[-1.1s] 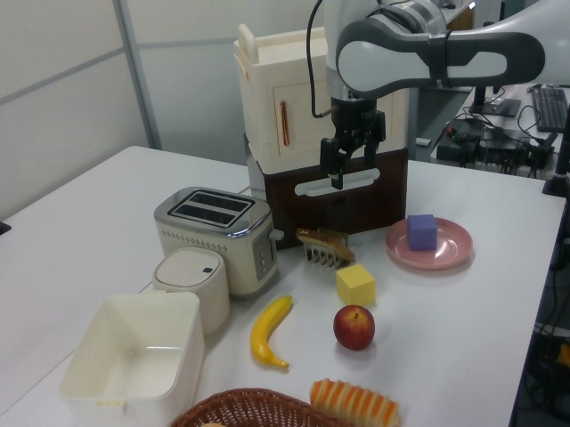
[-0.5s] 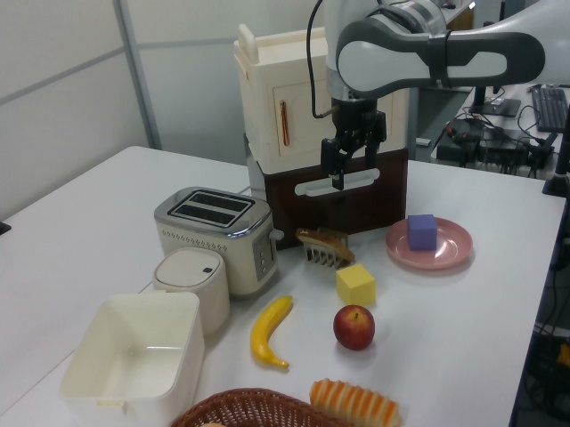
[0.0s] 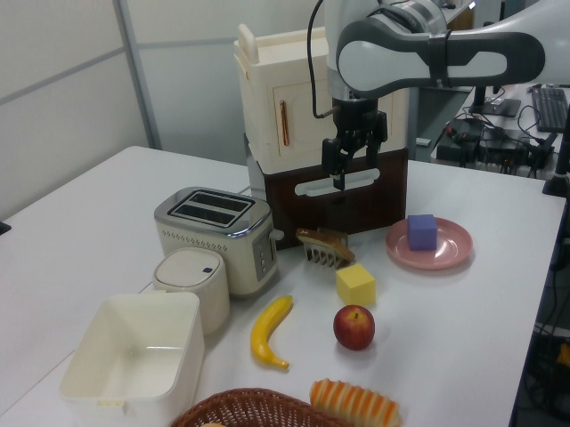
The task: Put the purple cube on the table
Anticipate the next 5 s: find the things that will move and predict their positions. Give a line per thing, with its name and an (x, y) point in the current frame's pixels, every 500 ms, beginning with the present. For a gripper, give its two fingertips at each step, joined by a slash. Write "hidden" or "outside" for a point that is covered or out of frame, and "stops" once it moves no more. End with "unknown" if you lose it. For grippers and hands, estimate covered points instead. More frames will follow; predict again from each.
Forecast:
purple cube: (422, 232) (422, 232) (422, 232) (422, 232) (422, 232) (422, 232) (422, 232) (423, 232) (417, 229) (391, 230) (350, 239)
gripper: (371, 166)/(341, 187) (405, 163)/(369, 178) (412, 179)/(376, 188) (419, 192)/(381, 196) (436, 204)/(398, 207) (440, 210)/(402, 213) (440, 218)/(404, 223) (441, 222)/(407, 228) (434, 223)/(412, 227) (402, 217)/(381, 225) (360, 226)/(339, 236)

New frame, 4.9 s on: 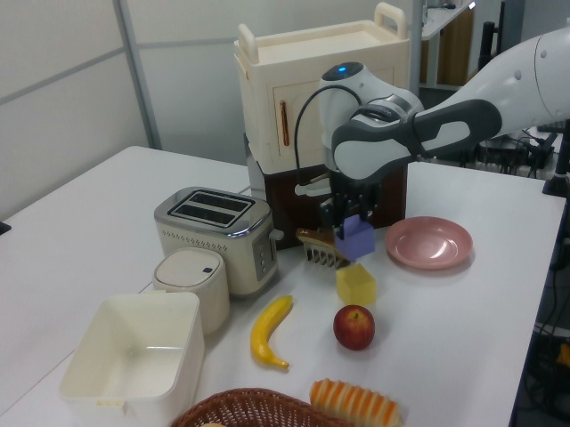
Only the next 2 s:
purple cube: (354, 238) (315, 255) (306, 269) (291, 307) (291, 307)
gripper: (364, 226)/(343, 236) (322, 240)/(302, 253) (321, 241)/(294, 259) (324, 237)/(291, 258) (356, 175)/(323, 200)

